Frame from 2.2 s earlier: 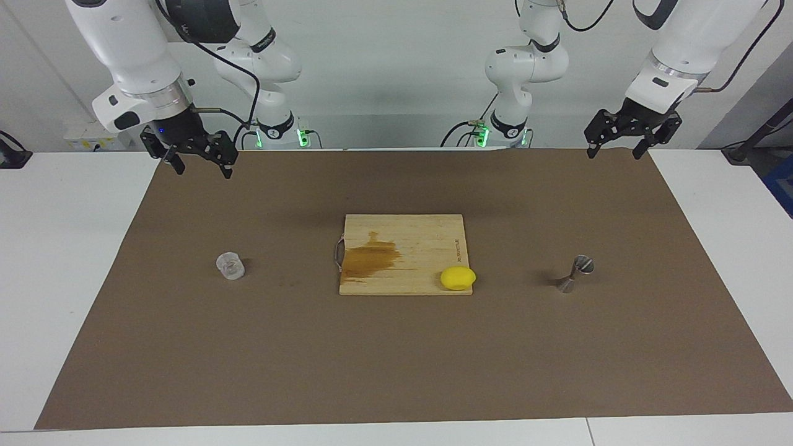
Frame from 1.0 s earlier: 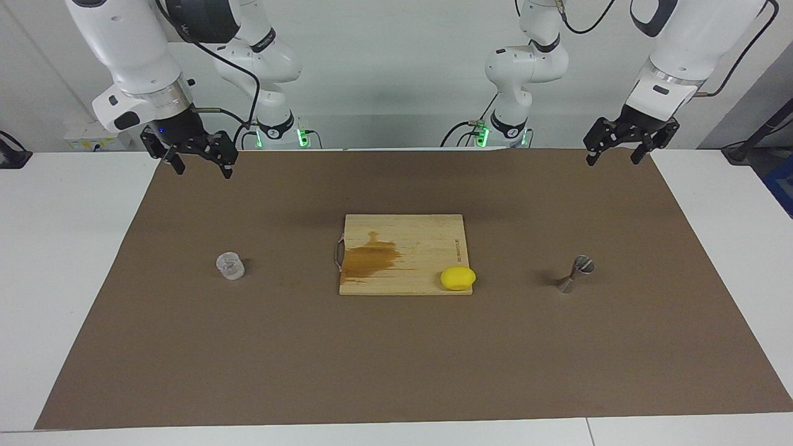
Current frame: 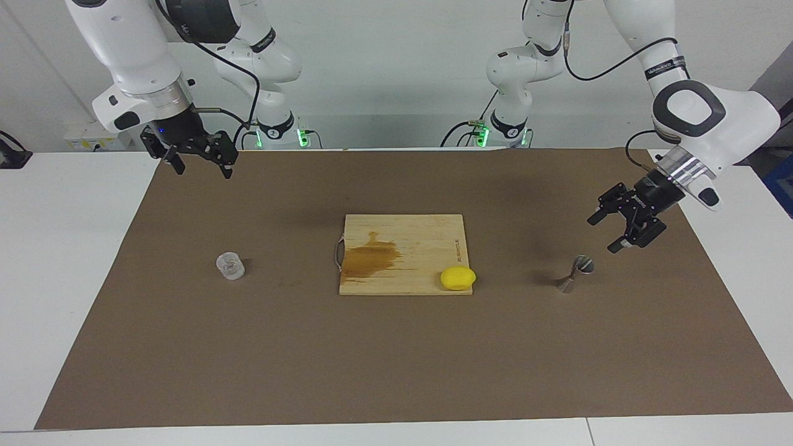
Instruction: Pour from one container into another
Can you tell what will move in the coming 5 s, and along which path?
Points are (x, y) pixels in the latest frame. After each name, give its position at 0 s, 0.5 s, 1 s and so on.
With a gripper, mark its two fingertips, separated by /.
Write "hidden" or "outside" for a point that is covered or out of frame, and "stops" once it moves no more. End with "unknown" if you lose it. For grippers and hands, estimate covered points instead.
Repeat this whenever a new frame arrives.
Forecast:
metal jigger: (576, 274) (576, 274) (576, 274) (576, 274) (576, 274) (576, 274) (576, 274) (573, 275) (526, 268) (453, 258) (402, 253)
robot's left gripper: (618, 254)/(593, 228) (619, 261)/(585, 238) (609, 259)/(577, 236) (608, 267)/(575, 244) (603, 273)/(572, 251) (601, 275)/(573, 256) (598, 276)/(573, 259) (592, 275)/(574, 263) (551, 270)/(535, 255) (460, 260)/(446, 243) (405, 255)/(393, 239)
robot's right gripper: (184, 171)/(228, 175) (184, 171)/(228, 175) (184, 171)/(228, 175) (184, 171)/(228, 175) (184, 171)/(228, 175) (184, 171)/(228, 175) (184, 171)/(228, 175) (177, 171)/(221, 175) (176, 171)/(220, 176) (176, 171)/(219, 176) (189, 181)/(216, 199)

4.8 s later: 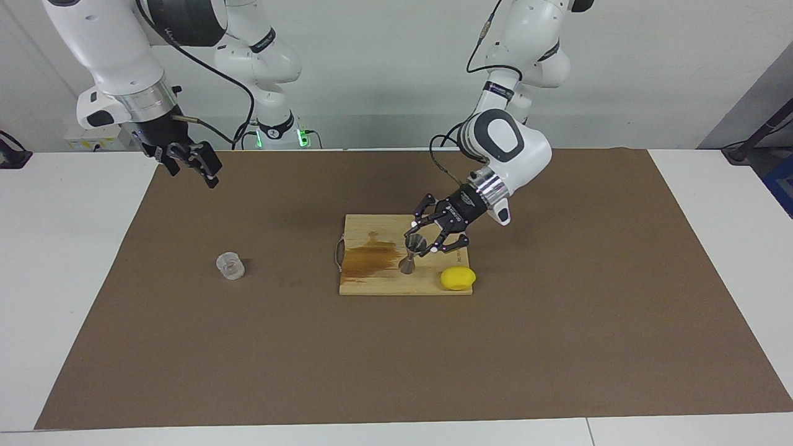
metal jigger: (413, 254) (389, 253) (370, 251) stops
small clear cup: (230, 265) (230, 265) (230, 265) (230, 265) (230, 265) (230, 265) (231, 264) (234, 264) (255, 260) (293, 251) (321, 249)
robot's left gripper: (423, 256)/(410, 240) (385, 257)/(374, 241) (374, 255)/(364, 239) (374, 255)/(363, 240) (376, 257)/(361, 235) (378, 256)/(358, 228) (397, 254)/(373, 226) (475, 264)/(452, 237) (561, 275)/(550, 249) (589, 250)/(602, 228) (589, 198)/(621, 189)
robot's right gripper: (177, 173)/(213, 184) (204, 193)/(216, 218) (212, 221)/(209, 254) (223, 238)/(218, 271) (223, 250)/(219, 280) (229, 252)/(225, 282) (236, 256)/(233, 280) (238, 260)/(236, 277) (261, 257)/(260, 274) (294, 249)/(295, 266) (329, 247)/(329, 264)

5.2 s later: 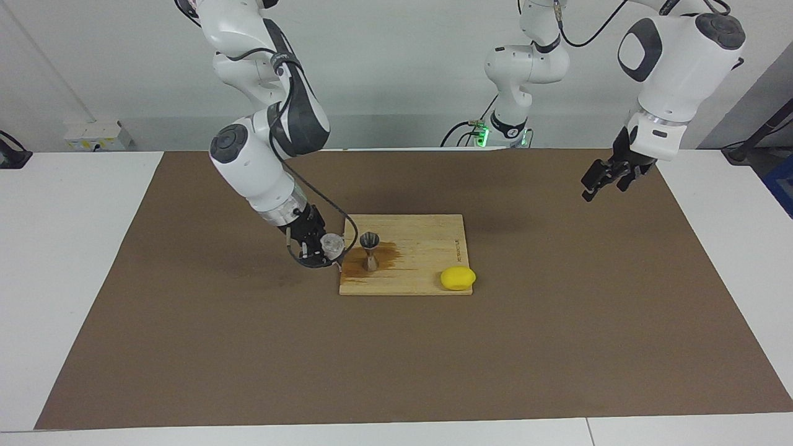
small clear cup: (332, 248) (354, 243) (351, 245) (351, 240) (348, 237) (348, 235) (350, 234) (345, 237) (339, 241) (304, 253) (248, 260)
robot's left gripper: (592, 180)/(628, 174) (591, 173)/(629, 168) (599, 161)/(639, 157) stops
robot's right gripper: (339, 244)/(339, 261) (351, 240)/(353, 255) (346, 242)/(351, 257) (346, 239)/(354, 252) (341, 237)/(350, 251) (345, 233)/(353, 247) (347, 231)/(354, 246) (345, 234)/(350, 249) (335, 241)/(335, 258) (289, 254)/(285, 271) (254, 257)/(251, 274)

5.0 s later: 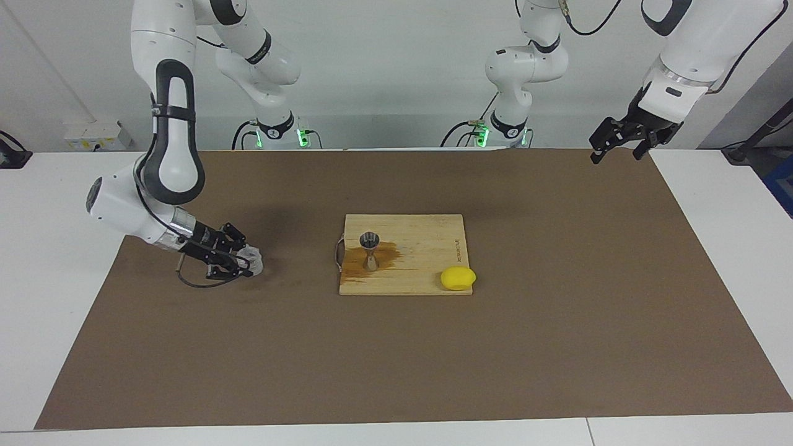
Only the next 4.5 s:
small clear cup: (249, 260) (233, 264) stops
robot's right gripper: (256, 257)/(252, 274) (240, 261)/(237, 277) (234, 256)/(228, 281) (203, 245)/(197, 273) (209, 234)/(223, 255) (232, 229)/(265, 237) (214, 196)/(255, 201) (198, 170)/(243, 174) stops

